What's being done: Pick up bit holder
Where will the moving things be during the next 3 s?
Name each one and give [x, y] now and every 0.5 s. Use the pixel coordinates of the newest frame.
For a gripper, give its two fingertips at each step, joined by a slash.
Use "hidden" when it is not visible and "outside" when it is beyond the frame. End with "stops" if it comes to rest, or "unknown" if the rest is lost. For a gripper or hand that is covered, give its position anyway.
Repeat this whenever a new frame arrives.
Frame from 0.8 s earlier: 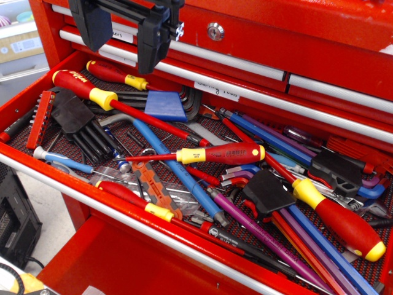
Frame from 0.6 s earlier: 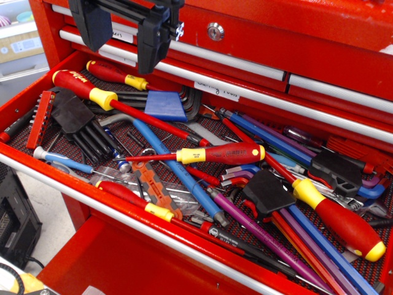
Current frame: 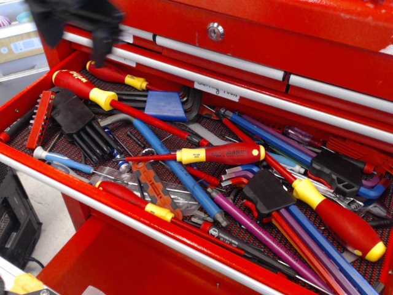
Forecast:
red bit holder: [41, 120] [41, 120] [41, 120] [41, 120] [37, 107] [32, 90] [28, 74]
black robot gripper: [52, 47]/[99, 68] [19, 76]/[57, 88] [15, 92]/[50, 102] [12, 107]/[43, 116] [13, 98]/[39, 105] [16, 82]/[35, 89] [19, 65]/[32, 72]

